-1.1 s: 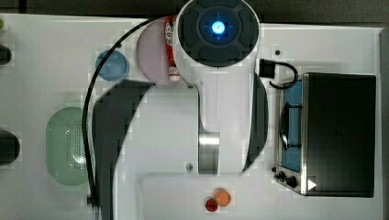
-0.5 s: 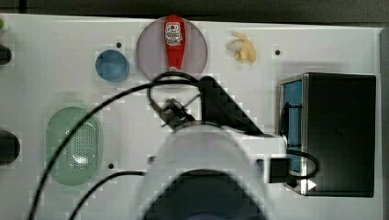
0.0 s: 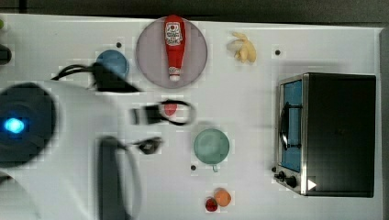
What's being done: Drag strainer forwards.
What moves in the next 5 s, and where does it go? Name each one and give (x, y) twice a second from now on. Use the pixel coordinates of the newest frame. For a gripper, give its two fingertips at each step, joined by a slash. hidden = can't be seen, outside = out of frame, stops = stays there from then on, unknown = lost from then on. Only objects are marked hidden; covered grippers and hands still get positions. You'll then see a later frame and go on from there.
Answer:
green oval strainer: (74, 146) (74, 146) (74, 146) (74, 146) (74, 145) (73, 141) (71, 130) (70, 115) (70, 101) (68, 88) (69, 77)
gripper: (147, 137)/(112, 113) (95, 155)/(70, 133) (76, 154)/(61, 127) (89, 151)/(85, 125) (83, 144)/(81, 119) (71, 137)/(69, 111) (74, 125)/(73, 100) (72, 106)/(72, 81) (70, 90)/(70, 64) (73, 79)/(74, 53) (75, 68)/(76, 42)

